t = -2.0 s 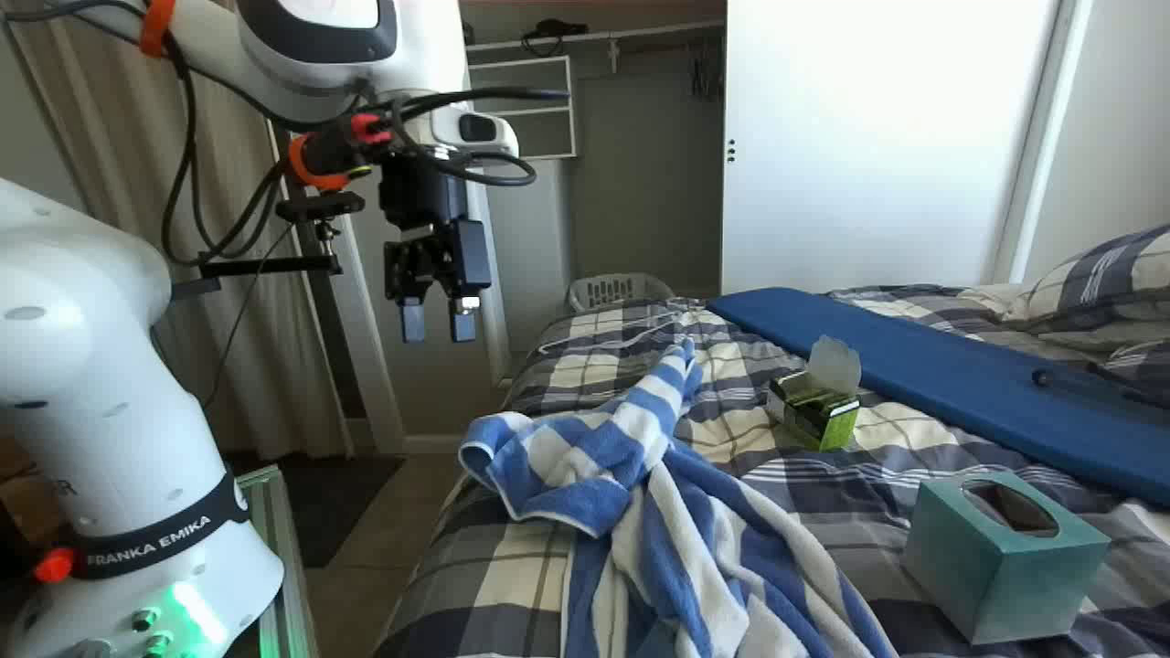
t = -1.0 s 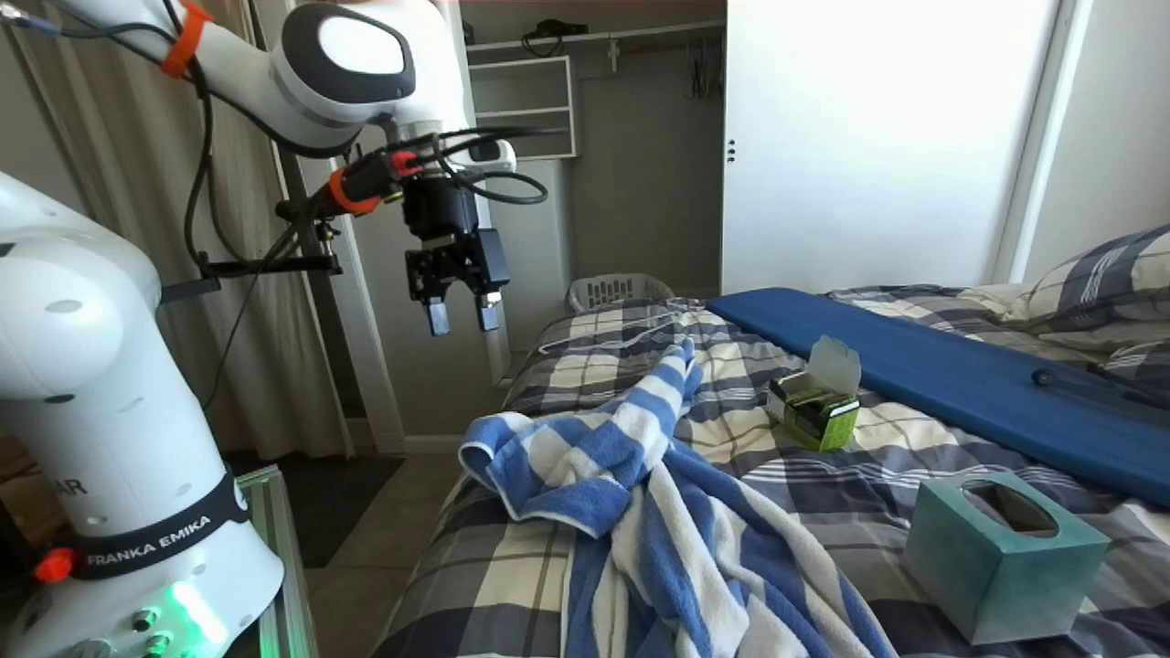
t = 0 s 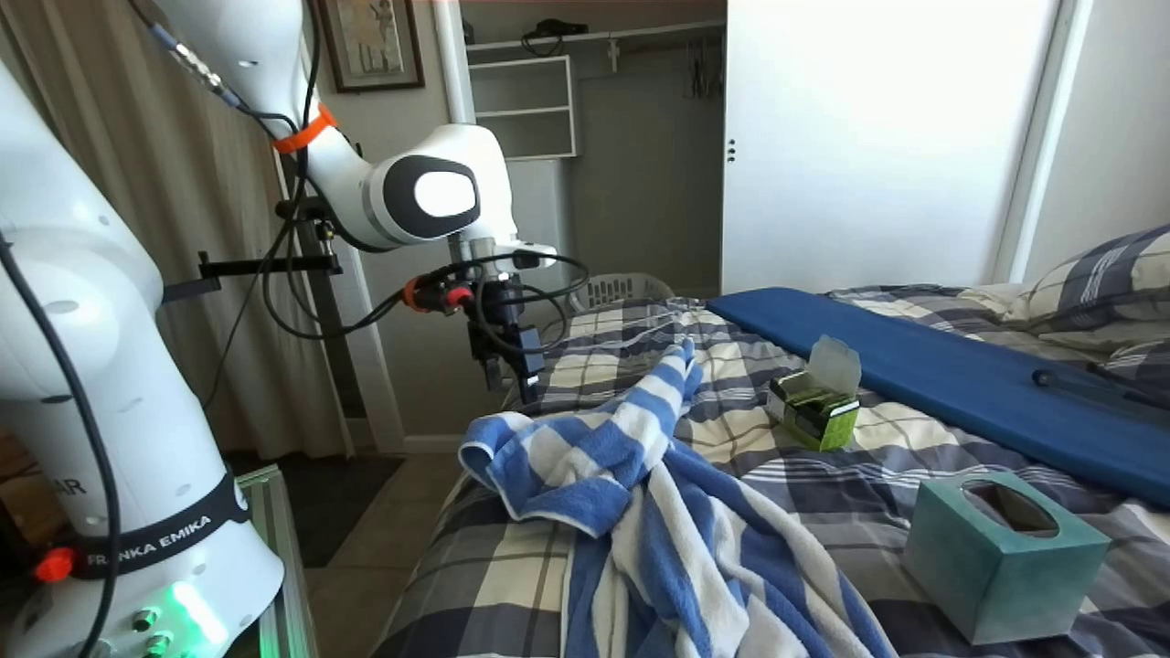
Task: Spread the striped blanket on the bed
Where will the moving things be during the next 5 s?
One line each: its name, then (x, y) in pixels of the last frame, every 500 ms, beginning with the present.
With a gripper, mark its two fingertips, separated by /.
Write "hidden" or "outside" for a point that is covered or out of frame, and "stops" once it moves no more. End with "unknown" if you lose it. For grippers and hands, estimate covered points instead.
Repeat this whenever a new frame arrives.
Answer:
blue and white striped blanket: (669, 525) (669, 525) (669, 525) (669, 525) (669, 525) (669, 525) (668, 523) (667, 518) (665, 514) (662, 509) (658, 502)
gripper: (531, 401)/(500, 389) (531, 401)/(499, 389) (525, 414)/(494, 401) (528, 436)/(499, 419) (527, 461)/(501, 440) (541, 460)/(514, 440) (537, 466)/(515, 451) (519, 461)/(513, 456) (515, 411)/(514, 410) (548, 283)/(547, 282) (552, 256)/(550, 255)

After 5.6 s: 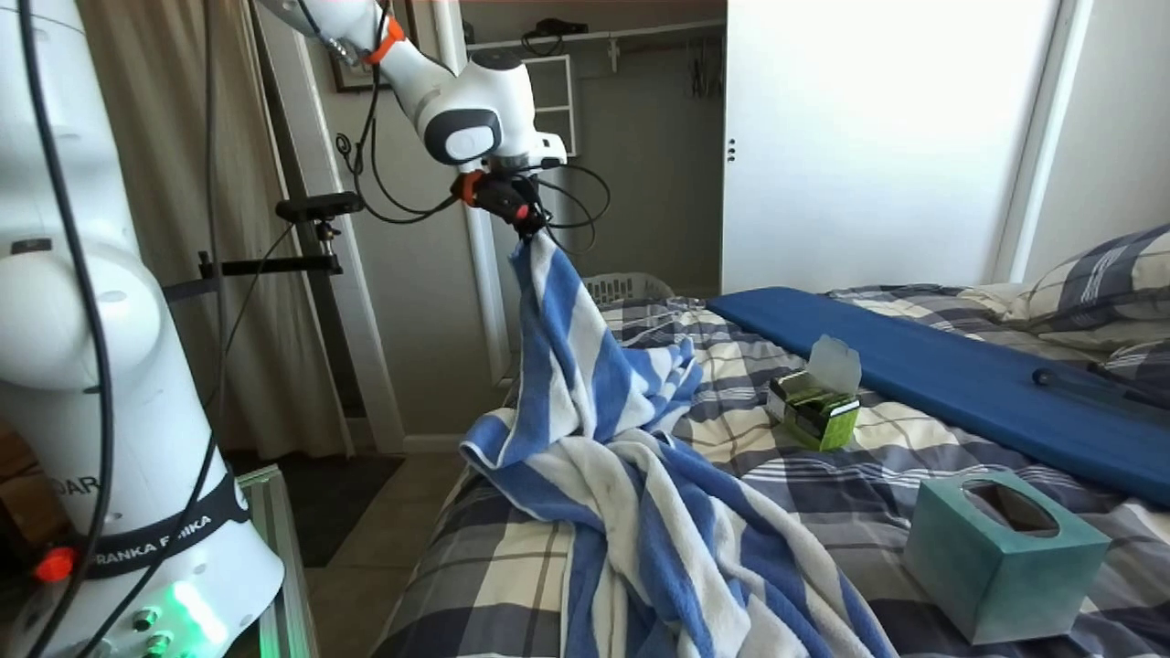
gripper: (529, 242)/(527, 242) (528, 236)/(527, 235) (539, 234)/(538, 233) (533, 239)/(532, 238) (509, 254)/(508, 253) (499, 257)/(498, 256) (503, 267)/(491, 256) (510, 281)/(491, 254) (501, 297)/(487, 268) (505, 306)/(496, 281) (531, 285)/(517, 269)

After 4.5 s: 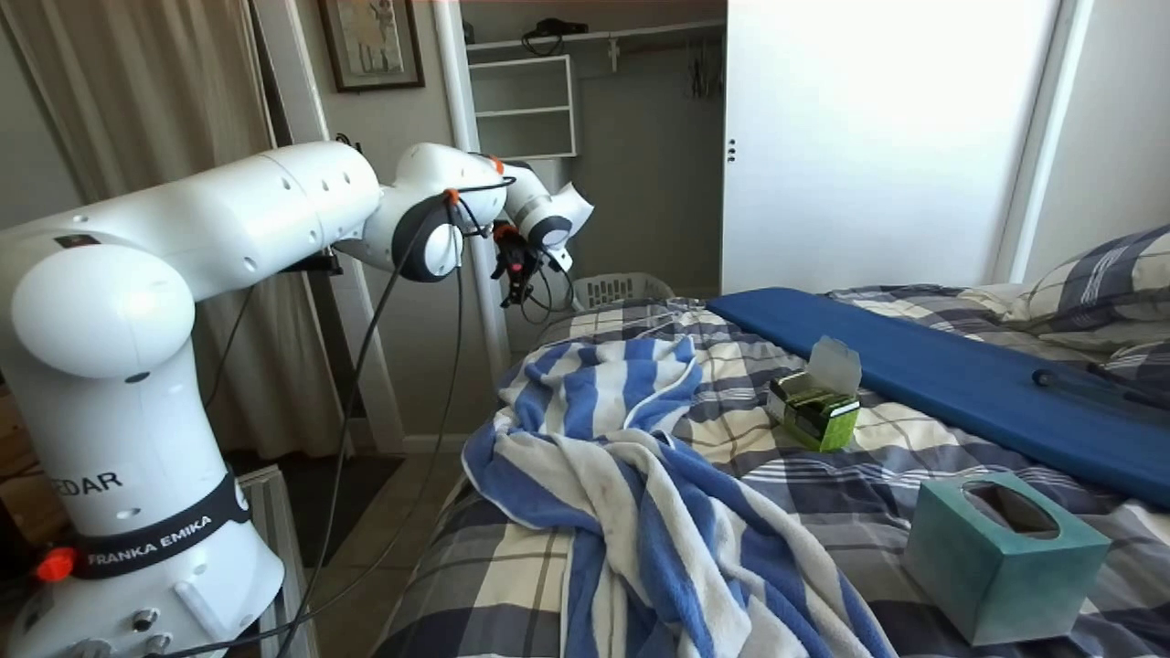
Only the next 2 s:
gripper: (504, 306)/(495, 280) (528, 288)/(516, 271) (543, 246)/(526, 243) (519, 239)/(502, 250) (521, 239)/(505, 250)

